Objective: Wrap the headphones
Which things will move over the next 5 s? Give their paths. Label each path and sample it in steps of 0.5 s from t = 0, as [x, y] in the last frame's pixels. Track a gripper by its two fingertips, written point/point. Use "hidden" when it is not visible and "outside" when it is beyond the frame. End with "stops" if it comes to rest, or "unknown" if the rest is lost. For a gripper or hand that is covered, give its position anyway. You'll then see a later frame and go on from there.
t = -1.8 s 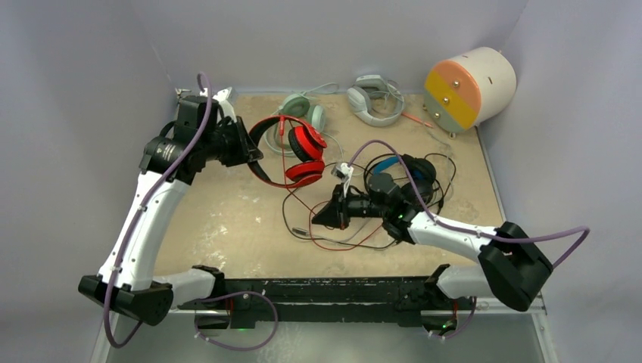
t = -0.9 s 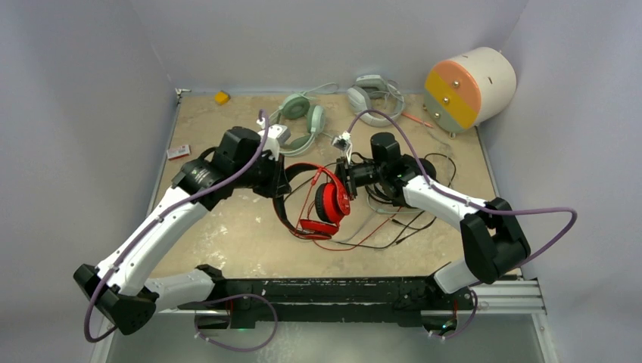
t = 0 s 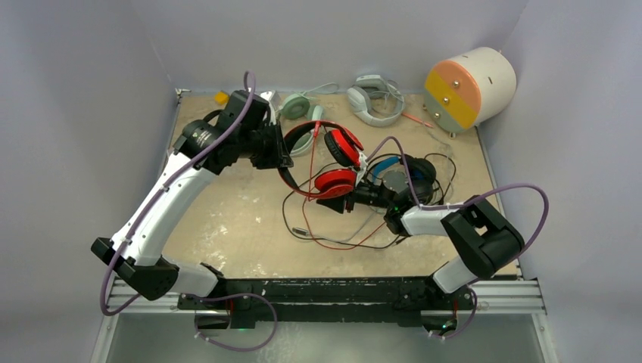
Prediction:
red headphones with red cable: [321, 158] [325, 156] [326, 156] [325, 152] [313, 144] [285, 106] [276, 91] [285, 108] [302, 149] [318, 195] [320, 198]
robot's left gripper: [291, 164]/[293, 164] [296, 163]/[298, 162] [297, 162]/[299, 162] [298, 161]/[300, 161] [283, 151]/[285, 151] [249, 117]/[251, 116] [243, 98]/[245, 97] [262, 117]/[264, 116] [268, 152]/[269, 152] [296, 189]/[298, 190] [290, 173]/[292, 174]
robot's right gripper: [316, 199]/[318, 193] [307, 215]/[313, 192] [307, 212]/[314, 192] [311, 201]/[311, 201] [323, 207]/[323, 207] [327, 222]/[327, 222] [324, 222]/[324, 222] [333, 206]/[333, 206] [348, 170]/[348, 170] [353, 149]/[353, 149] [358, 160]/[358, 160]

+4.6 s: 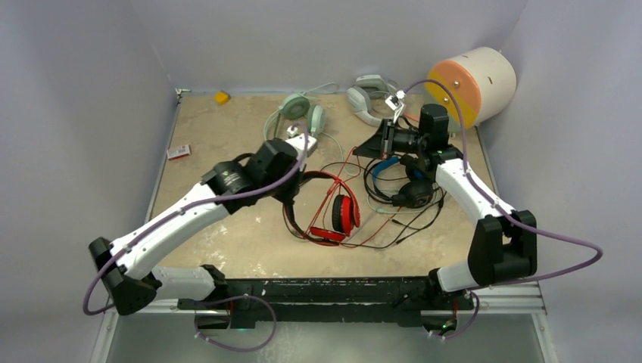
red headphones with red cable: [323, 208] [319, 195] [323, 183] [329, 173] [326, 164] [321, 153] [319, 158] [319, 156] [315, 141] [311, 127] [307, 122]
robot's left gripper: [296, 190]/[298, 191] [287, 164]/[289, 165] [288, 152]/[290, 153] [290, 157]/[293, 158] [287, 161]/[290, 161] [280, 154]/[282, 154] [277, 155]/[279, 155] [280, 154]/[282, 154] [276, 145]/[278, 144] [274, 132]/[276, 132] [271, 128]/[273, 127]
robot's right gripper: [354, 151]/[354, 151] [360, 163]/[360, 163] [356, 181]/[356, 181] [336, 182]/[336, 182] [319, 187]/[320, 187] [314, 195]/[315, 195] [315, 207]/[315, 207] [313, 210]/[313, 209] [311, 215]/[312, 214] [314, 224]/[315, 223] [318, 230]/[319, 229]

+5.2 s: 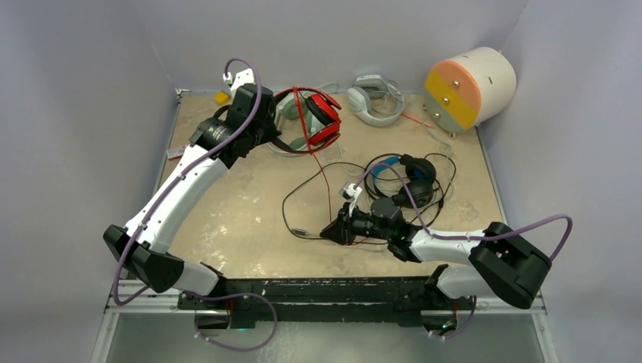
red headphones with red cable: [305, 120] [306, 121] [307, 122] [305, 129] [310, 153] [299, 206] [305, 212] [311, 219] [316, 209] [322, 198] [326, 195]
robot's left gripper: [270, 129]/[273, 128] [272, 129]/[274, 129] [272, 129]/[274, 129] [270, 131]/[272, 130] [286, 157]/[288, 157] [278, 195]/[280, 196] [280, 189]/[281, 190] [292, 185]/[293, 187] [289, 173]/[291, 175] stops
robot's right gripper: [319, 233]/[321, 231] [322, 233]/[325, 229] [328, 232]/[328, 232] [321, 235]/[321, 235] [325, 227]/[325, 227] [335, 202]/[335, 202] [344, 194]/[344, 194] [344, 194]/[344, 194] [340, 193]/[340, 193] [331, 193]/[331, 193] [329, 187]/[329, 187]

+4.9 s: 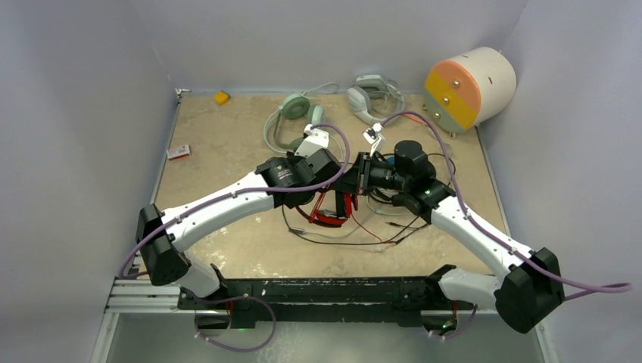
red headphones with red cable: [326, 196] [326, 189] [324, 178] [322, 165] [324, 163] [321, 167] [317, 168] [313, 168] [312, 162] [312, 154] [316, 156]
robot's left gripper: [291, 174]/[293, 175] [290, 170]/[292, 170] [284, 157]/[286, 158] [280, 152]/[282, 152] [287, 158]/[289, 158] [285, 172]/[288, 172] [286, 176]/[288, 175] [281, 175]/[283, 175] [276, 163]/[279, 162] [280, 165]/[282, 164] [285, 167]/[288, 166]
robot's right gripper: [329, 187]/[329, 187] [333, 185]/[333, 185] [329, 189]/[330, 189] [327, 199]/[327, 198] [323, 203]/[323, 203] [321, 209]/[321, 209] [309, 216]/[309, 216] [308, 215]/[309, 214] [318, 233]/[319, 233] [325, 236]/[325, 236] [325, 233]/[325, 233]

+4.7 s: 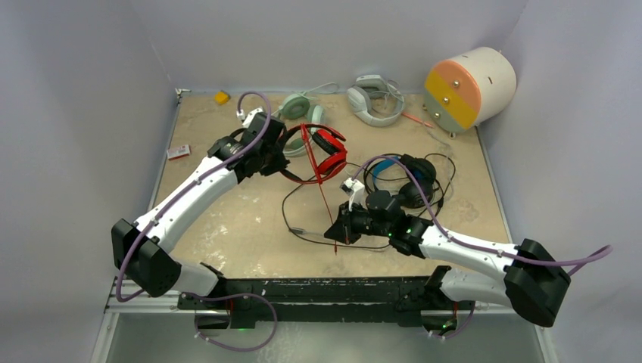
red headphones with red cable: [312, 153] [319, 158] [326, 167] [314, 168] [309, 168] [310, 164] [311, 159] [312, 154] [315, 149] stops
robot's left gripper: [282, 165]/[285, 164] [292, 171]/[294, 170] [304, 177]/[306, 177] [287, 180]/[289, 179] [280, 181]/[282, 181] [280, 179]/[282, 178] [282, 175]/[284, 175] [287, 164]/[289, 163] [290, 159]/[291, 158] stops
robot's right gripper: [325, 234]/[325, 234] [329, 230]/[329, 230] [336, 216]/[337, 216] [334, 224]/[337, 222] [325, 227]/[331, 221] [326, 228]/[336, 219] [333, 217]/[350, 229] [335, 208]/[341, 234] [324, 198]/[328, 224] [309, 185]/[311, 211] [301, 186]/[303, 204]

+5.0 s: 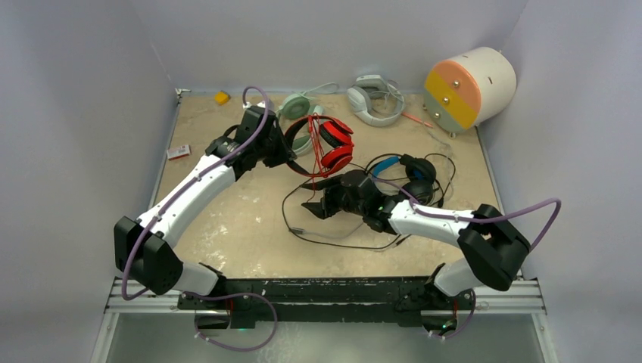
red headphones with red cable: [319, 146] [319, 145] [316, 147] [317, 143] [318, 144] [317, 147] [317, 155] [316, 163] [308, 178] [291, 195] [270, 200]
robot's left gripper: [294, 157]/[295, 156] [295, 157]/[296, 156] [291, 158]/[293, 157] [292, 153]/[294, 153] [293, 153]/[295, 153] [284, 149]/[286, 149] [278, 142]/[280, 142] [287, 151]/[289, 151] [281, 173]/[283, 173] [269, 178]/[271, 179] [247, 185]/[248, 186]
robot's right gripper: [301, 187]/[303, 203] [312, 203]/[312, 208] [312, 198]/[313, 209] [305, 197]/[308, 213] [301, 202]/[301, 202] [316, 204]/[316, 204] [320, 207]/[320, 207] [336, 183]/[336, 183] [326, 162]/[326, 162] [301, 165]/[301, 165] [285, 178]/[285, 178]

